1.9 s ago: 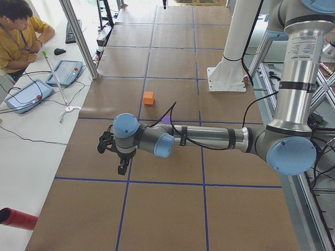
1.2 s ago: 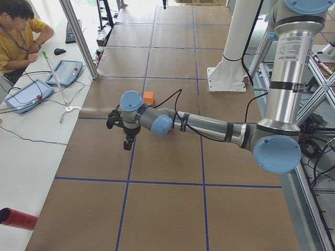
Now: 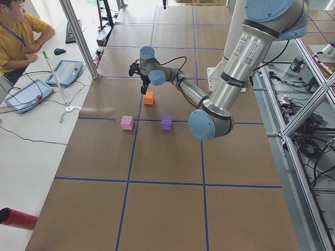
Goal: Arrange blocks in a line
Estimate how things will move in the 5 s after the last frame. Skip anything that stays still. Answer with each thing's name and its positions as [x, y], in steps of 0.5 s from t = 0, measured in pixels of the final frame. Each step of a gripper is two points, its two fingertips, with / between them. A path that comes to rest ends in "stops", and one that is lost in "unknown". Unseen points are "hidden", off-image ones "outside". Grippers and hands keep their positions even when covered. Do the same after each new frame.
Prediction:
orange cube: [149, 98] [149, 98] [149, 98] [149, 98] [149, 98] [148, 98] [145, 100] [143, 102] [143, 110] [144, 118] [145, 124]
robot's left gripper: [145, 94]/[149, 84] [144, 96]/[148, 87] [146, 98]/[149, 89] [147, 101]/[151, 92] [147, 102]/[151, 93] [147, 102]/[150, 95] [144, 96]/[146, 91] [141, 105]/[143, 100] [144, 119]/[146, 113] [144, 126]/[146, 120] [143, 128]/[145, 121]

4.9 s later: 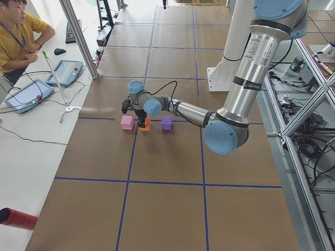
robot's left gripper: [144, 128]/[145, 121] [143, 127]/[145, 120] [144, 127]/[145, 121] [144, 128]/[145, 121] [144, 127]/[145, 120] [144, 127]/[146, 119] [143, 128]/[146, 117] [141, 124]/[145, 113] [138, 119]/[141, 107] [126, 127]/[131, 115] [117, 151]/[125, 138]

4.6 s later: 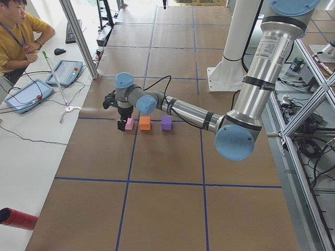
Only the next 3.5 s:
robot's left gripper: [122, 132]/[128, 120] [117, 156]/[125, 142] [121, 172]/[129, 156] [127, 179]/[135, 162] [132, 187]/[136, 168] [131, 185]/[134, 166] [131, 185]/[134, 165] [137, 181]/[139, 162]

